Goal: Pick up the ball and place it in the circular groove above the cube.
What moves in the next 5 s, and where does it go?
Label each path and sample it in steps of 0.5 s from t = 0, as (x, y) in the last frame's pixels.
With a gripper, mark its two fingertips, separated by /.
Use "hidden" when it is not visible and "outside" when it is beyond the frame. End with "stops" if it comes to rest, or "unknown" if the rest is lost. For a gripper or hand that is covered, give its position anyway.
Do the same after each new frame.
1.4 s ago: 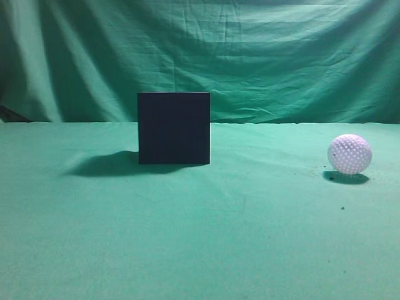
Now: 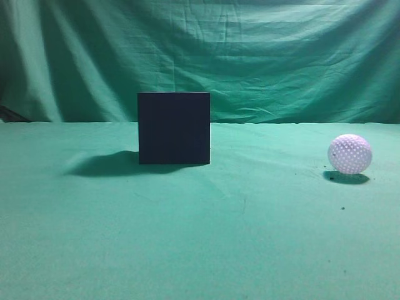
white dimpled ball: (349, 154) (349, 154) (349, 154) (349, 154) (341, 134) (292, 84) (181, 53) (176, 86) (176, 92) stops
robot's right gripper: outside outside (394, 46)/(394, 46) (329, 143)/(364, 136) (322, 165)/(345, 159) (266, 76)/(285, 76) (163, 61)/(182, 63) (159, 85)/(182, 85) (161, 38)/(180, 41) outside outside

